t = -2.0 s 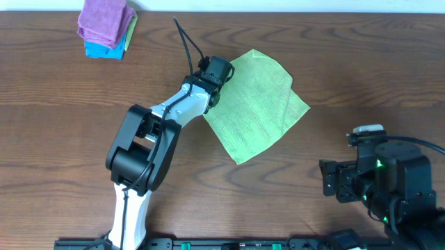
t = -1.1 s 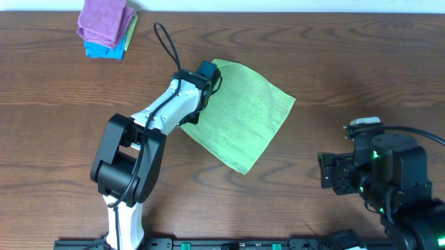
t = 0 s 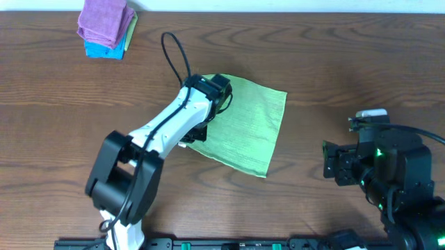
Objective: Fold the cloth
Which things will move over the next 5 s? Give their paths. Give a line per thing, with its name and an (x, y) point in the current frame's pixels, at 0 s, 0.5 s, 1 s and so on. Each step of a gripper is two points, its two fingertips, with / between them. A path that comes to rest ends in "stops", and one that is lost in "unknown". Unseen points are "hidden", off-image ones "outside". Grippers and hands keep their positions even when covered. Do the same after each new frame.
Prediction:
green cloth: (234, 123) (229, 126) (229, 126) (229, 126) (229, 126) (229, 126) (229, 125) (239, 121) (244, 119) (249, 118) (249, 118)
left gripper: (207, 106)/(210, 108) (208, 108)/(211, 109) (216, 101)/(219, 103) (212, 102)/(215, 103) (207, 100)/(209, 101) (202, 97)/(205, 98) (202, 97)/(204, 98) (201, 97)/(204, 98) (194, 98)/(197, 99) (187, 99)/(190, 100) (182, 148)/(187, 142)
right gripper: (323, 144)/(326, 147) (323, 144)/(325, 147) (306, 141)/(309, 144) (291, 115)/(294, 118) (279, 100)/(281, 103) (274, 103)/(276, 106) (274, 105)/(276, 108) (283, 101)/(285, 103) (292, 106)/(295, 109) (302, 110)/(305, 114) (302, 178)/(291, 162)

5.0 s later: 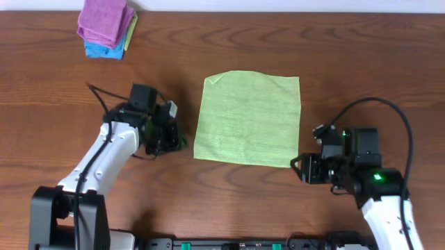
left gripper: (182, 148)/(187, 142) (186, 162)/(196, 155) (191, 160)/(201, 153) (195, 156)/(206, 148) (199, 155)/(201, 153) (200, 151)/(202, 149) (200, 135)/(202, 133) (197, 139)/(202, 135) (189, 143)/(198, 137) (182, 146)/(194, 140) (192, 148)/(199, 143)
right gripper: (302, 178)/(291, 162) (299, 182)/(286, 170) (298, 177)/(285, 167) (298, 171)/(285, 161) (293, 165)/(291, 162) (291, 165)/(289, 162) (293, 149)/(291, 146) stops

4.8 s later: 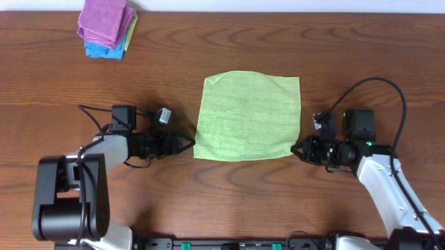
green cloth: (249, 116) (250, 117) (251, 110) (252, 103) (251, 96) (251, 87) (251, 90) stops
left gripper: (185, 148)/(195, 142) (203, 149)/(207, 145) (205, 131)/(208, 128) (207, 109)/(209, 107) (211, 84)/(212, 81) (213, 69)/(214, 66) (210, 79)/(213, 76) (199, 62)/(204, 57) (208, 72)/(211, 71) (211, 77)/(214, 78) (210, 83)/(213, 83)
right gripper: (293, 151)/(291, 149) (293, 151)/(291, 149) (296, 143)/(293, 141) (298, 132)/(296, 130) (299, 111)/(297, 108) (300, 86)/(298, 83) (300, 96)/(298, 92) (307, 86)/(305, 77) (297, 87)/(296, 82) (292, 95)/(292, 92) (297, 94)/(296, 89)

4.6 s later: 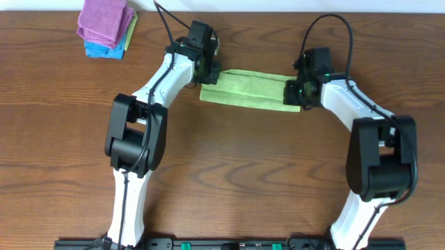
green cloth: (251, 90) (250, 93) (250, 96) (250, 98) (250, 98) (250, 98) (250, 98) (250, 97) (253, 98) (258, 101) (263, 104)
left gripper: (211, 78)/(214, 78) (210, 84)/(213, 85) (208, 90)/(211, 91) (207, 94)/(210, 94) (207, 94)/(210, 94) (207, 94)/(210, 94) (207, 94)/(210, 94) (207, 94)/(210, 94) (210, 95)/(213, 96) (216, 98)/(218, 99) (221, 101)/(224, 102)
right gripper: (291, 97)/(291, 93) (299, 93)/(298, 88) (306, 90)/(304, 82) (318, 96)/(311, 85) (324, 106)/(310, 93) (314, 103)/(300, 92) (309, 105)/(295, 94) (304, 102)/(289, 92) (301, 99)/(289, 91) (300, 96)/(292, 90) (299, 93)/(296, 90)

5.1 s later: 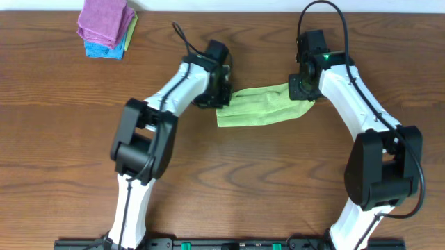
green cloth: (264, 105) (258, 106) (252, 108) (246, 108) (242, 106) (240, 105) stops
left gripper: (222, 101)/(225, 102) (195, 87)/(197, 80) (168, 73)/(170, 58) (161, 70)/(163, 53) (155, 73)/(156, 55) (151, 76)/(152, 57) (150, 76)/(152, 58) (134, 69)/(133, 52) (158, 83)/(161, 71) (198, 102)/(207, 91) (215, 113)/(229, 102)
right gripper: (298, 92)/(296, 90) (275, 95)/(273, 92) (252, 97)/(249, 95) (237, 100)/(235, 98) (224, 103)/(222, 101) (216, 105)/(214, 103) (212, 105)/(210, 102) (217, 95)/(211, 84) (270, 98)/(266, 87) (315, 122)/(312, 109) (330, 133)/(326, 119)

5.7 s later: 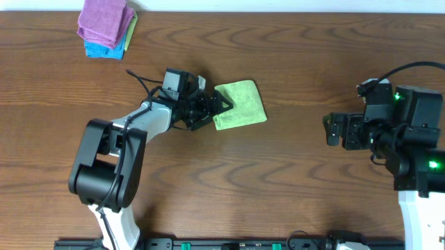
green cloth: (238, 105) (239, 105) (240, 105) (240, 105) (239, 105) (238, 106) (236, 109) (212, 52) (143, 11) (108, 2) (103, 0)
left gripper: (218, 117)/(233, 106) (219, 118)/(234, 107) (220, 119)/(236, 107) (220, 119)/(236, 107) (221, 119)/(237, 107) (222, 119)/(239, 108) (223, 123)/(226, 120) (204, 54)/(207, 50) (141, 21)/(143, 17) (109, 13)/(111, 9) (105, 7)/(107, 5)
right gripper: (329, 133)/(324, 119) (303, 118)/(299, 108) (277, 103)/(274, 97) (269, 103)/(267, 99) (263, 104)/(262, 101) (259, 107)/(257, 103) (258, 109)/(257, 106) (283, 90)/(280, 83) (296, 114)/(292, 107) (298, 123)/(295, 117) (297, 124)/(293, 118)

